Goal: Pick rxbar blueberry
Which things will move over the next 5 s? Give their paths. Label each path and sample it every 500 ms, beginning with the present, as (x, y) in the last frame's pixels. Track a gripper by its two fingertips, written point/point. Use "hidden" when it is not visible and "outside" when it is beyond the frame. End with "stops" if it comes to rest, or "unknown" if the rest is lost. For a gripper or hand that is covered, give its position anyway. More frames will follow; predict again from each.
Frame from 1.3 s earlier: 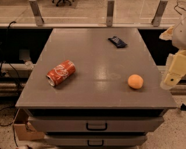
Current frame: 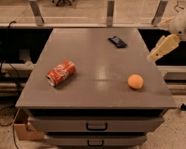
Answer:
dark blue rxbar blueberry: (118, 42) (118, 42) (118, 42) (118, 42) (118, 42) (118, 42) (118, 42) (118, 42) (117, 42) (116, 41) (115, 38)
robot gripper: (149, 59)/(158, 26) (139, 54)/(153, 27) (129, 48)/(149, 29) (125, 49)/(145, 30) (121, 48)/(142, 31) (115, 47)/(136, 33) (110, 47)/(130, 35) (109, 46)/(129, 35) (111, 44)/(122, 38) (113, 42)/(115, 39) (113, 39)/(115, 36)

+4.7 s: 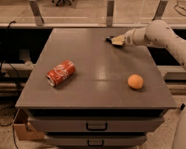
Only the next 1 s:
dark blue rxbar blueberry: (115, 41) (115, 36) (114, 30)
robot gripper: (112, 42)/(115, 38) (113, 37)/(115, 34) (113, 31)/(115, 28)

